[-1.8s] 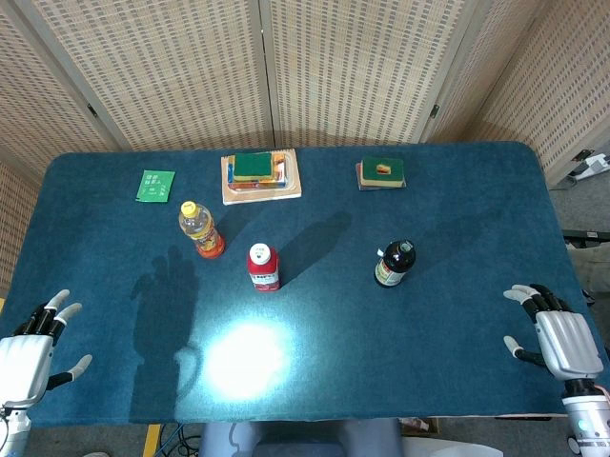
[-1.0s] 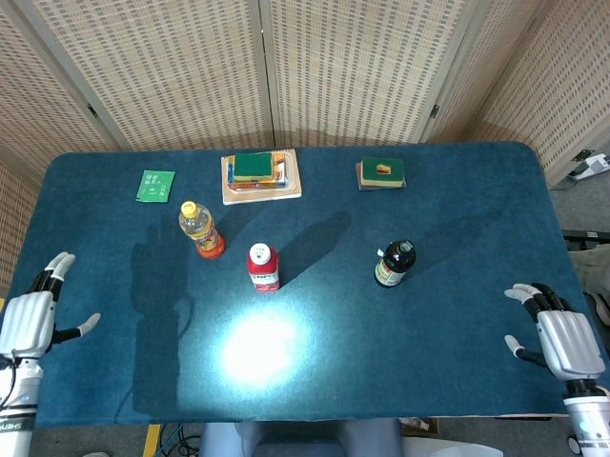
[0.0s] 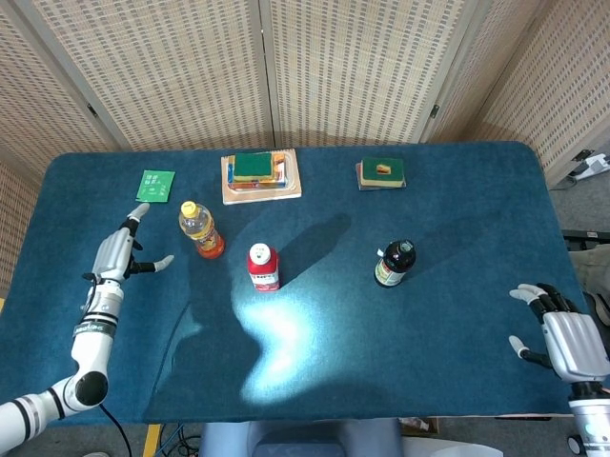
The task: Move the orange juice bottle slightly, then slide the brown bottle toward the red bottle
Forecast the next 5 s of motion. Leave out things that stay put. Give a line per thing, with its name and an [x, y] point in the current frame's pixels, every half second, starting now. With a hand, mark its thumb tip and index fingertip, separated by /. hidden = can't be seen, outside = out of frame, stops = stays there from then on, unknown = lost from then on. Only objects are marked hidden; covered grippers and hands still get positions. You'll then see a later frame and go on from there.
orange juice bottle with yellow cap: [201, 230] [201, 230] [203, 231] [205, 233] [207, 238] [200, 258] [200, 264] [202, 268] [199, 270] stops
left robot hand: [173, 257]/[148, 205] [190, 247]/[165, 199] [203, 244]/[181, 203] [216, 242]/[195, 207] [219, 243]/[199, 209] [211, 267]/[200, 232] [212, 275]/[202, 240] [214, 278]/[204, 244] [212, 281]/[206, 241] [204, 278]/[187, 222] [159, 302]/[141, 242]

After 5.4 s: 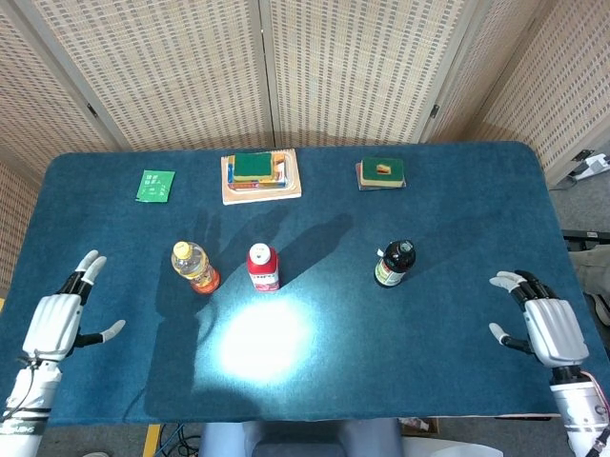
dark brown bottle: [395, 264] [395, 264] [395, 264] [395, 264] [393, 263] [394, 262] [394, 261] [381, 260] [358, 259] [337, 264] [330, 266]
left robot hand: [124, 322]/[105, 258] [98, 345]/[79, 280] [93, 345]/[75, 284] [93, 346]/[76, 286] [95, 348]/[79, 289] [97, 350]/[83, 291] [98, 351]/[84, 292] [97, 351]/[83, 292] [94, 349]/[79, 291] [88, 346]/[71, 288] [85, 345]/[68, 287]
right robot hand: [491, 325]/[491, 281] [458, 308]/[461, 264] [434, 291]/[440, 245] [411, 285]/[416, 239] [394, 283]/[398, 238] [388, 280]/[393, 236] [387, 279]/[392, 236] [372, 278]/[378, 237] [350, 277]/[355, 238] [329, 282]/[334, 243] [322, 284]/[327, 245]

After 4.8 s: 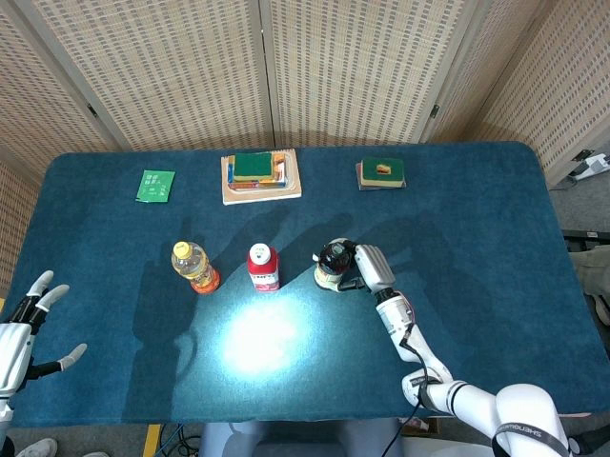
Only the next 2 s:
right robot hand: [323, 284]/[328, 245] [321, 286]/[325, 246] [325, 284]/[327, 227] [352, 284]/[348, 221] [384, 287]/[376, 224]

